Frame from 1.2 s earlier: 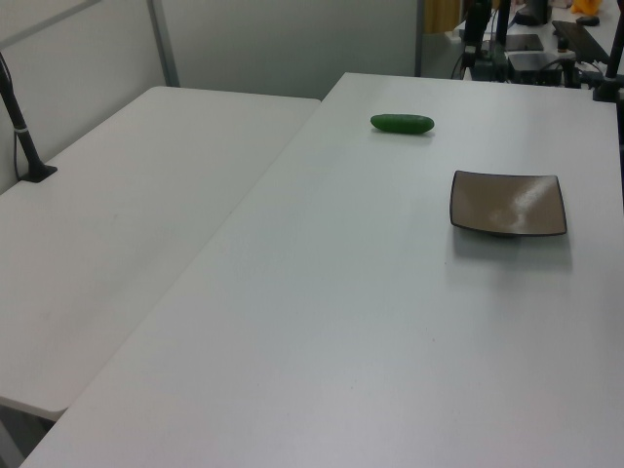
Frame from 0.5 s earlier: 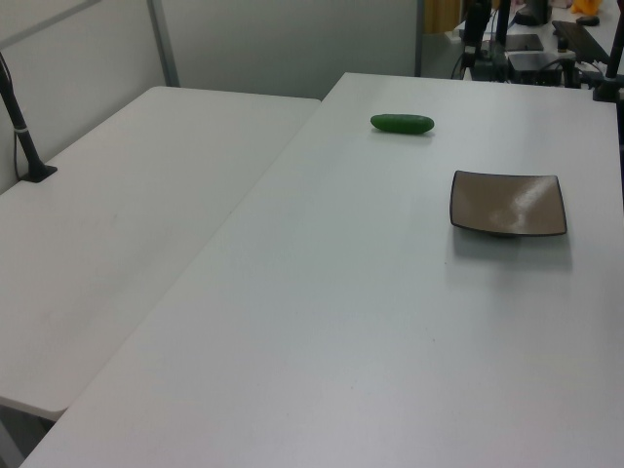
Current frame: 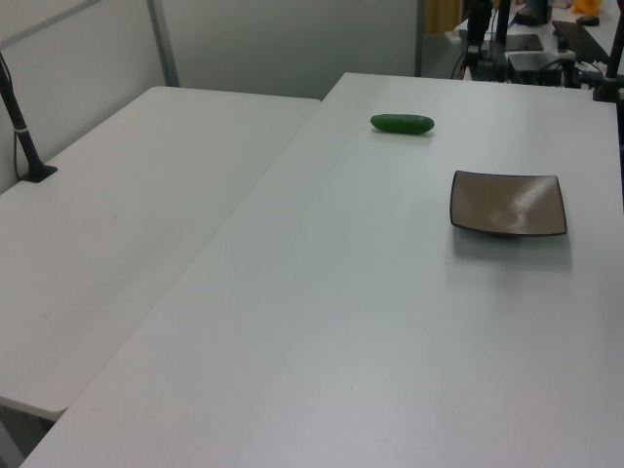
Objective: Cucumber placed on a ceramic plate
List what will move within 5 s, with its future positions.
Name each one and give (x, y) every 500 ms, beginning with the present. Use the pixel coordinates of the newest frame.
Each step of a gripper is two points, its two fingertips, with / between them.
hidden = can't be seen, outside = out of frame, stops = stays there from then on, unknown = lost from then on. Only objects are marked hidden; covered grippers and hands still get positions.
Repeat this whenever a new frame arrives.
green cucumber: (402, 124) (402, 124) (402, 124) (402, 124) (402, 124) (402, 124) (402, 124) (402, 124) (399, 106) (417, 99) (451, 113)
gripper: (475, 53)/(471, 67) (453, 42)/(444, 57) (435, 45)/(420, 62) (428, 62)/(411, 79) (420, 85)/(403, 103) (416, 109)/(399, 127) (414, 116)/(400, 132) (410, 121)/(402, 130) (405, 101)/(397, 110) (422, 95)/(416, 104) (462, 108)/(460, 115)

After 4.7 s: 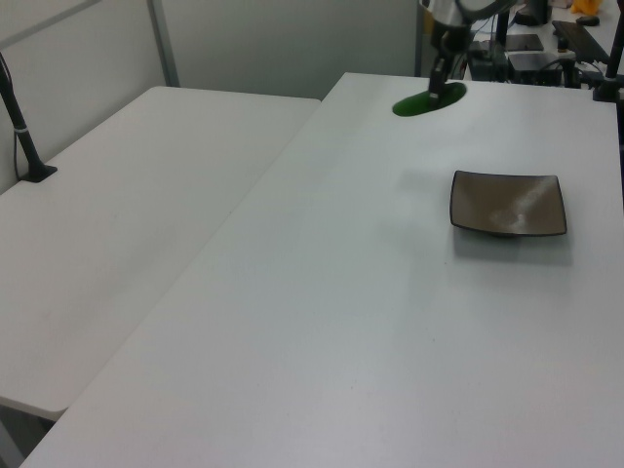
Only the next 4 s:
green cucumber: (430, 99) (466, 124) (490, 154) (502, 186) (508, 203) stops
gripper: (439, 99)/(435, 107) (477, 122)/(475, 130) (496, 152)/(497, 161) (506, 172)/(508, 181) (506, 166)/(509, 181) (500, 130)/(502, 147) (498, 60)/(492, 74) (496, 47)/(482, 60) (467, 57)/(457, 74)

